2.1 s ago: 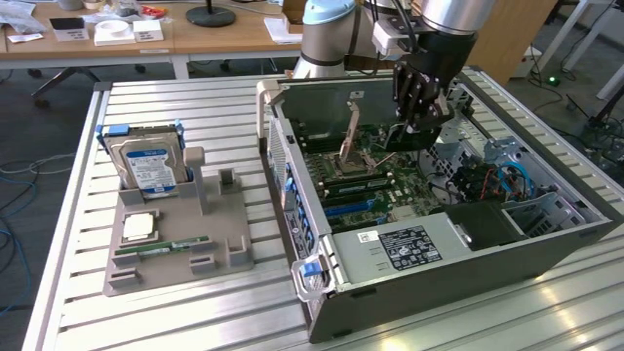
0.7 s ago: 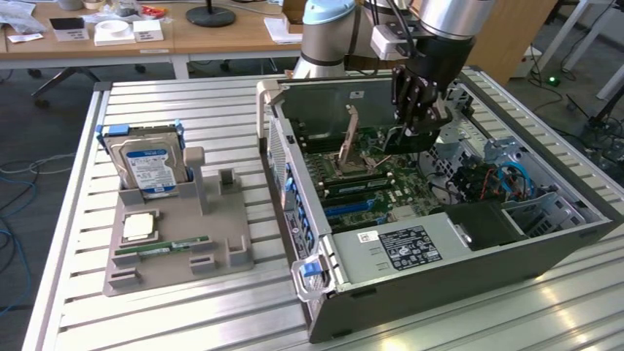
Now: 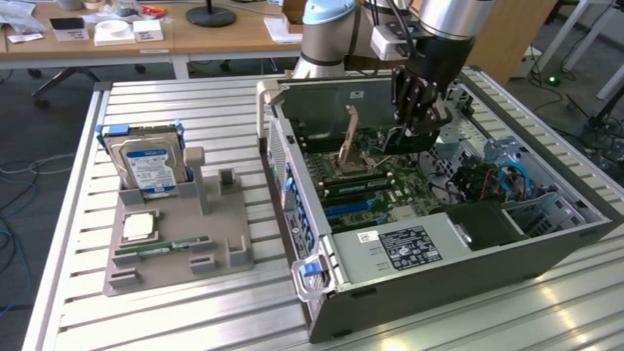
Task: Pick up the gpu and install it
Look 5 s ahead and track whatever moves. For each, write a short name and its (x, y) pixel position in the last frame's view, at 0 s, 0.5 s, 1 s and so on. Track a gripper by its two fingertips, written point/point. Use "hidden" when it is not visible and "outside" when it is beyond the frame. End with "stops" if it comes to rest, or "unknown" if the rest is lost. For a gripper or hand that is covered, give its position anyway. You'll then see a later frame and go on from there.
graphics card with metal bracket: (391, 136) (391, 136) (391, 136) (391, 137) (391, 137) (390, 137) (390, 138) (392, 142) (392, 145) stops
gripper: (397, 136)/(402, 143) (397, 137)/(402, 144) (397, 137)/(401, 144) (397, 138)/(401, 145) (397, 138)/(401, 145) (397, 138)/(401, 145) (397, 140)/(401, 147) (398, 143)/(403, 150) (398, 146)/(402, 154) stops

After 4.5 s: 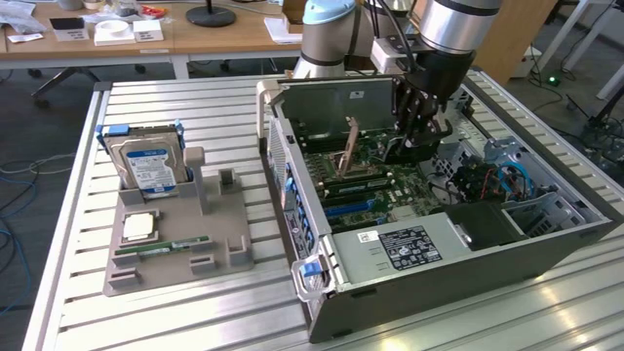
graphics card with metal bracket: (392, 145) (390, 148) (387, 151) (386, 152) (384, 153) (383, 154) (381, 156) (380, 158) (378, 160) stops
gripper: (398, 146)/(402, 154) (396, 149)/(400, 156) (394, 151)/(398, 158) (393, 151)/(397, 158) (391, 152)/(395, 159) (390, 152)/(394, 160) (389, 155)/(393, 162) (387, 157)/(391, 165) (384, 160)/(388, 167) stops

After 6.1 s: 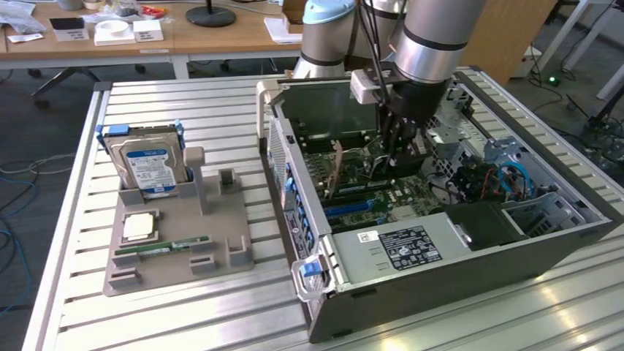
graphics card with metal bracket: (374, 167) (372, 169) (371, 171) (366, 172) (365, 174) (364, 175) (362, 177) (360, 178) stops
gripper: (384, 164)/(388, 171) (382, 165)/(386, 173) (380, 167)/(384, 174) (377, 168)/(381, 175) (375, 170)/(379, 177) (375, 173)/(379, 180) (372, 174)/(376, 181) (371, 175)/(374, 182) (368, 176)/(372, 183) stops

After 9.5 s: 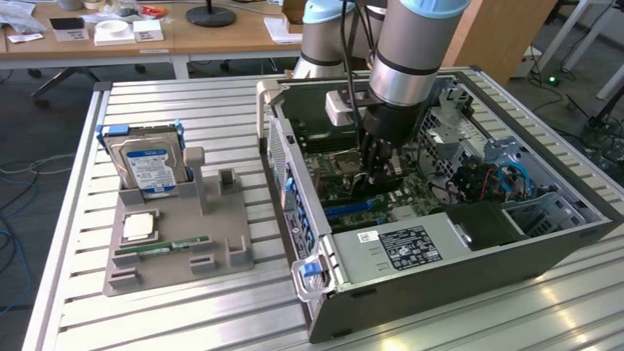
graphics card with metal bracket: (356, 183) (355, 185) (353, 186) (352, 187) (351, 188) (350, 189) (349, 189) (348, 189) stops
gripper: (364, 181)/(367, 188) (363, 183)/(367, 191) (363, 184)/(366, 192) (361, 184)/(364, 192) (360, 186)/(363, 193) (360, 187)/(363, 194) (358, 187)/(362, 194) stops

